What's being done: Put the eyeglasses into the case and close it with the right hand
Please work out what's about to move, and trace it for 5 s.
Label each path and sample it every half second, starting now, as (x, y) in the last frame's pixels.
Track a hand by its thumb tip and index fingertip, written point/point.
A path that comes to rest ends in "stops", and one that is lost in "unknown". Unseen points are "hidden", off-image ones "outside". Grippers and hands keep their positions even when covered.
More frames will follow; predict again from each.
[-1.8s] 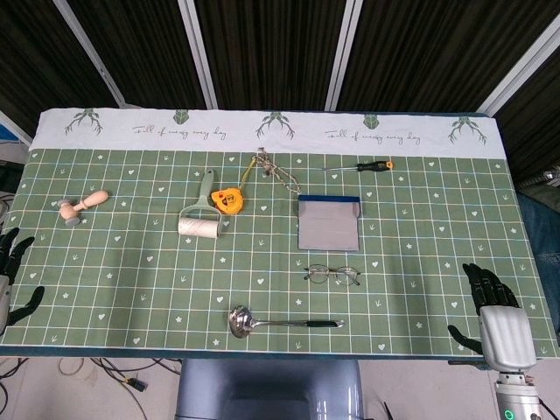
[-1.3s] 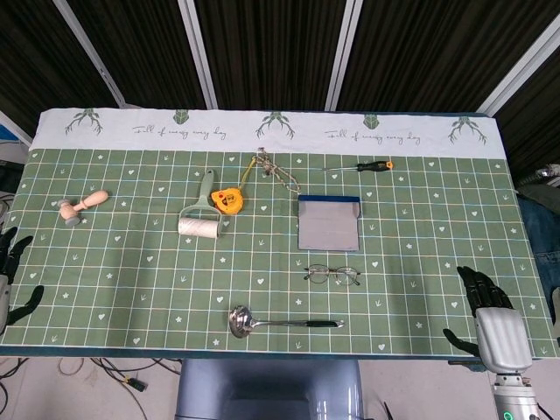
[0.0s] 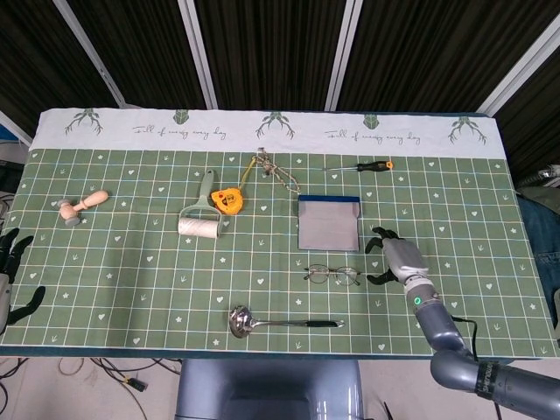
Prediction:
thin-framed eyeglasses: (333, 275) (333, 275) (333, 275) (333, 274) (332, 271) (330, 258) (334, 230) (332, 220) (333, 215) stops
right robot hand: (367, 277)/(367, 252) (341, 281)/(343, 261) (333, 275)/(334, 261) (331, 274)/(334, 264) (332, 269)/(334, 265) (332, 257)/(333, 253) (336, 230)/(337, 225) (333, 220)/(334, 216) (333, 215)/(334, 211) (333, 216)/(333, 207) (332, 215)/(331, 189)

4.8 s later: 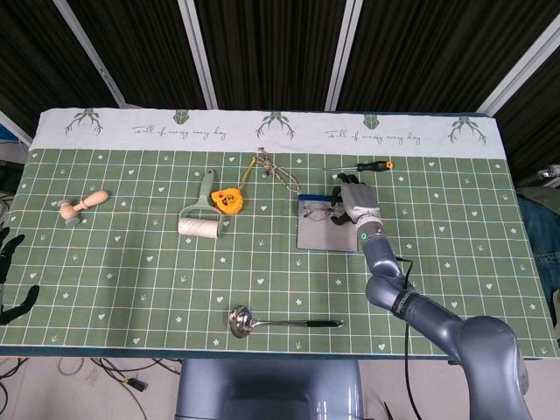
right robot hand: (333, 218)/(333, 206) (332, 219)/(328, 188) (332, 234)/(323, 207) (337, 243)/(329, 216) (340, 241)/(333, 214) (340, 235)/(334, 211) (339, 254)/(333, 210) (343, 260)/(338, 209) (337, 260)/(331, 211) (334, 257)/(328, 208) (332, 252)/(328, 208)

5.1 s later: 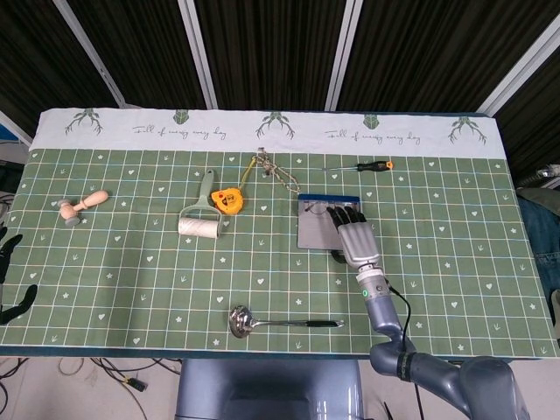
thin-framed eyeglasses: (332, 207) (331, 206) (331, 202) (331, 197) (330, 195) (330, 195) (327, 200) hidden hidden hidden hidden
blue glasses case with gray lining: (328, 222) (328, 220) (327, 215) (327, 206) (327, 201) (327, 199) (324, 204) (314, 213) (302, 224) stops
right robot hand: (332, 251)/(328, 208) (332, 248)/(327, 211) (332, 242)/(327, 211) (333, 230)/(328, 202) (334, 220)/(330, 201) (333, 219)/(331, 211) (329, 221)/(328, 218) (322, 225)/(321, 218) (313, 228)/(311, 217) (312, 225)/(308, 211) (310, 228)/(302, 204)

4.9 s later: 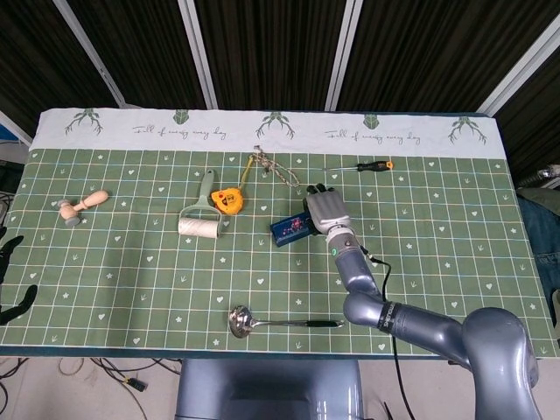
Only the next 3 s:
right robot hand: (312, 224)/(306, 210) (304, 238)/(292, 186) (316, 239)/(304, 197) (313, 235)/(307, 208) (316, 237)/(307, 203) (340, 242)/(329, 189) (376, 248)/(370, 187)

